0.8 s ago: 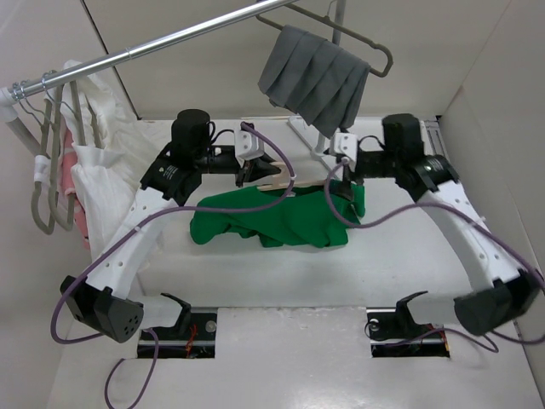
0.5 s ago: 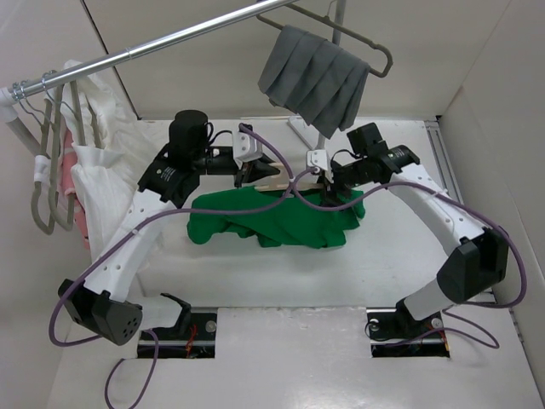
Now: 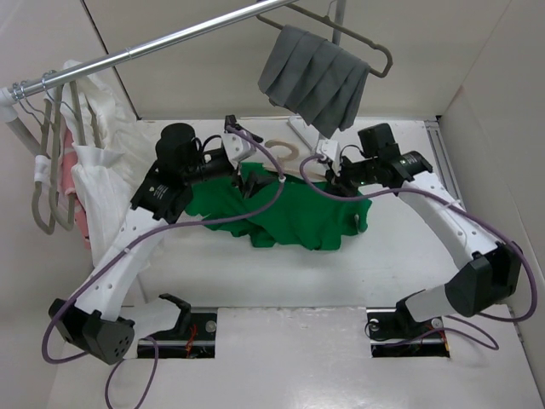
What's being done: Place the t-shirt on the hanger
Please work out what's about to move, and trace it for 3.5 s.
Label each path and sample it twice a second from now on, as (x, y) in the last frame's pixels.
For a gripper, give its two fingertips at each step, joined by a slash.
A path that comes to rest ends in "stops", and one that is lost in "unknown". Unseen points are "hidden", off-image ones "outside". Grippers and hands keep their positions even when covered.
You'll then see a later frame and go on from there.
green t-shirt: (278, 209) (288, 149) (284, 102) (276, 84) (276, 92) (294, 113) stops
beige hanger: (281, 170) (296, 86) (298, 30) (287, 15) (286, 27) (295, 41) stops
robot's left gripper: (264, 140)/(278, 177) (234, 131)/(263, 163) (236, 154)/(263, 183) (236, 155)/(262, 184) (236, 179)/(261, 205) (229, 213)/(253, 233) (221, 208)/(248, 225) (208, 203)/(238, 216)
robot's right gripper: (324, 191)/(324, 189) (338, 126)/(339, 124) (331, 84)/(333, 82) (309, 77)/(310, 76) (306, 109)/(332, 90) (355, 174)/(385, 158) (369, 233)/(396, 229) (367, 226)/(394, 222)

